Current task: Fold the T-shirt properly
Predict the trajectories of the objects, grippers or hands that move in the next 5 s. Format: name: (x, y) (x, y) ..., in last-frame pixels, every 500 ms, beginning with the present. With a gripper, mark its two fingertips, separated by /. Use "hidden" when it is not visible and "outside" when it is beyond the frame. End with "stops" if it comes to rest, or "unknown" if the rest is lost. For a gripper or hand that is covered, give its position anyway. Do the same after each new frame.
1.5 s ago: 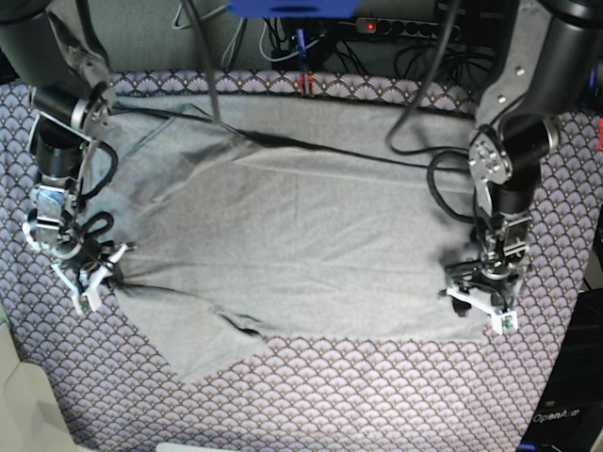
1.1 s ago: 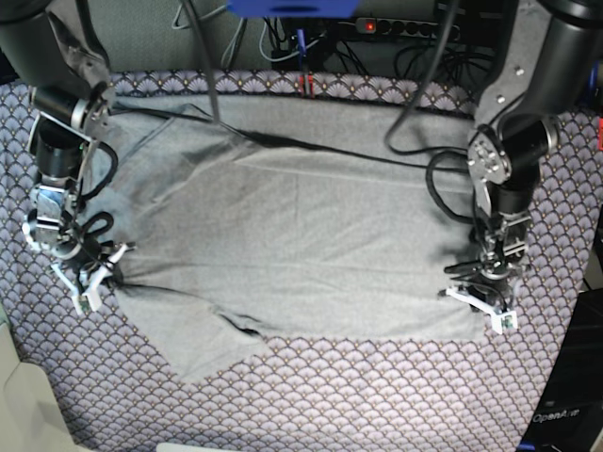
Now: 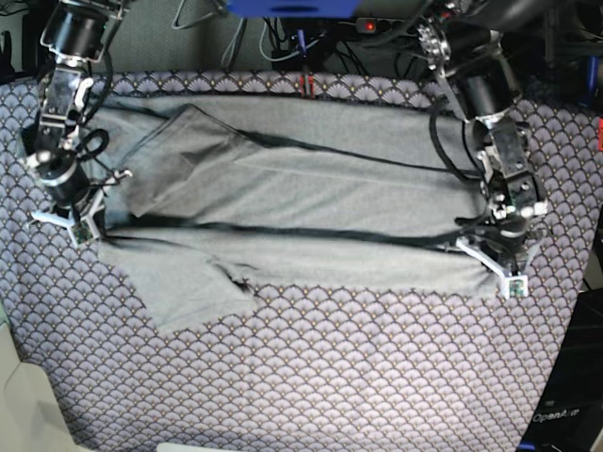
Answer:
grey T-shirt: (287, 199) (285, 187) (282, 176) (280, 168) stops
robot's left gripper: (489, 269)/(488, 269) (497, 248)/(495, 248) (498, 211)/(497, 211) (500, 207)/(499, 207) (495, 199)/(494, 199) (506, 194)/(475, 189) (510, 188)/(480, 184) (517, 190)/(475, 184) (541, 186)/(499, 183) (584, 169)/(545, 174) outside/(575, 145)
robot's right gripper: (105, 234)/(103, 235) (85, 211)/(83, 212) (81, 175)/(78, 176) (78, 158)/(76, 158) (84, 134)/(82, 135) (68, 132)/(66, 133) (35, 143)/(33, 142) (24, 209)/(1, 207) (62, 270)/(34, 270) (114, 280)/(87, 284) (128, 266)/(102, 270)

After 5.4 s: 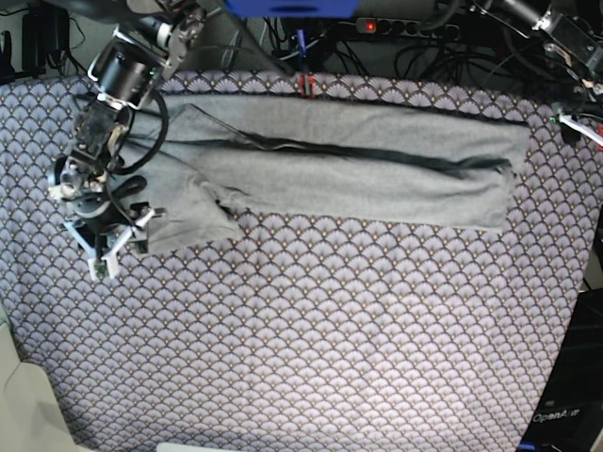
grey T-shirt: (279, 165) (279, 165) (278, 165) (280, 164) (284, 161) (289, 159) stops
robot's left gripper: outside/(574, 142) outside/(574, 142) outside/(573, 144) outside/(572, 146) outside/(573, 146) outside/(573, 146) outside/(573, 144) outside/(568, 149) (601, 157)/(564, 166) (556, 174)/(518, 181) (555, 174)/(517, 181)
robot's right gripper: (147, 249)/(122, 252) (160, 239)/(136, 241) (146, 241)/(144, 241) (141, 220)/(139, 221) (139, 164)/(137, 165) (117, 142)/(115, 142) (121, 129)/(119, 129) (105, 132)/(92, 134) (76, 146)/(63, 148) (84, 158)/(72, 159) (91, 158)/(79, 159)

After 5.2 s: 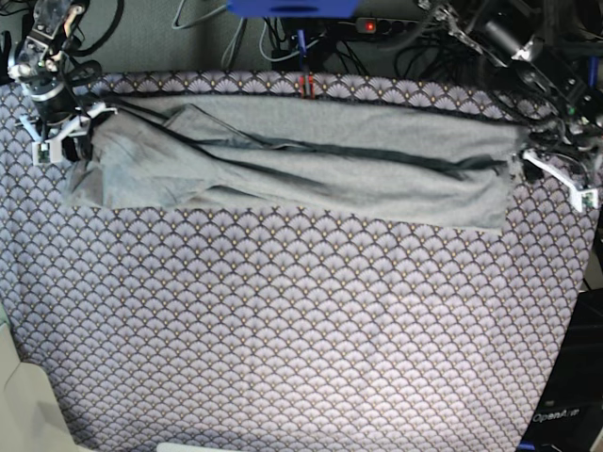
grey T-shirt: (289, 158) (289, 158) (289, 158) (289, 158) (289, 158) (287, 158) (285, 158) (279, 158) (265, 158) (251, 157) (241, 157)
robot's left gripper: (569, 172)/(531, 178) (569, 191)/(530, 196) (533, 176)/(499, 183) (521, 180)/(486, 186) (517, 173)/(482, 177) (514, 170)/(479, 174) (485, 173)/(481, 173) (440, 205)/(436, 204) (401, 214)/(396, 212) (305, 207)/(301, 203) (294, 190)/(291, 186)
robot's right gripper: (91, 158)/(79, 159) (96, 155)/(84, 157) (95, 154)/(83, 156) (96, 154)/(84, 156) (95, 161)/(83, 162) (96, 160)/(83, 162) (100, 161)/(88, 163) stops

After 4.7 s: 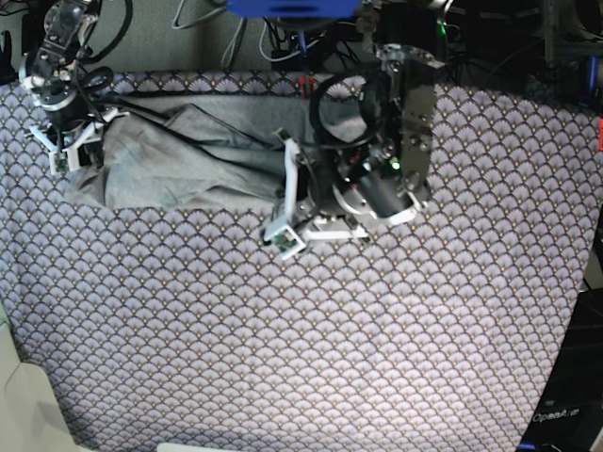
grey T-shirt: (245, 157) (238, 157) (232, 157) (228, 157) stops
robot's left gripper: (286, 196)/(283, 192) (278, 168)/(276, 164) (271, 164)/(268, 159) (264, 178)/(248, 144) (327, 206)/(321, 199) (338, 168)/(330, 162) (349, 181)/(335, 168) (362, 221)/(347, 208) (444, 222)/(429, 213) (452, 214)/(436, 206) (451, 214)/(435, 206)
robot's right gripper: (103, 162)/(90, 164) (103, 162)/(90, 164) (102, 162)/(90, 164) (103, 161)/(90, 163) (95, 161)/(82, 163) (70, 171)/(48, 174) (77, 167)/(48, 170) (54, 179)/(30, 182) (87, 159)/(68, 159) (111, 158)/(91, 159) (110, 157)/(99, 157)

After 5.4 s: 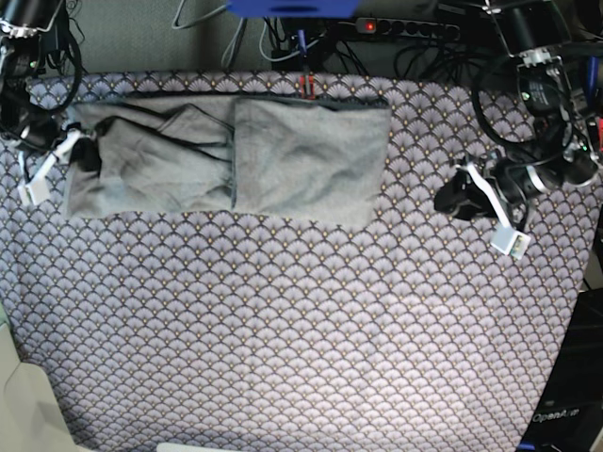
grey T-shirt: (226, 157) (239, 157) (253, 156) (255, 155) (253, 154) (247, 156) (242, 158) (233, 164) (228, 163) stops
robot's left gripper: (451, 214)/(435, 206) (450, 209)/(435, 201) (450, 204)/(434, 196) (449, 191)/(433, 184) (449, 191)/(433, 183) (447, 191)/(432, 183) (447, 182)/(432, 174) stops
robot's right gripper: (98, 168)/(96, 168) (134, 174)/(131, 176) (233, 176)/(230, 178) (274, 179)/(271, 182) (196, 201)/(193, 203) (134, 223)/(131, 225) (117, 218)/(114, 220) (89, 232)/(87, 234) (93, 210)/(89, 213) (78, 203)/(62, 214) (74, 236)/(56, 245)

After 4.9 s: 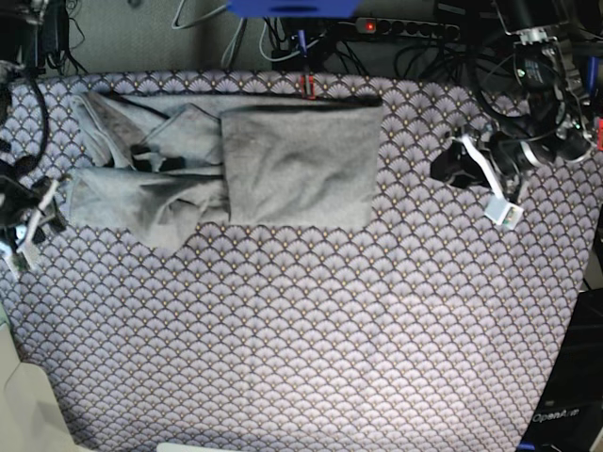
robot's right gripper: (64, 228)/(47, 237) (146, 225)/(119, 245) (164, 216)/(136, 236) (167, 210)/(140, 227) (170, 206)/(163, 210) (169, 179)/(167, 180) (164, 157)/(162, 158) (169, 125)/(150, 138) (78, 155)/(49, 165) (106, 151)/(75, 159) (118, 161)/(89, 164)

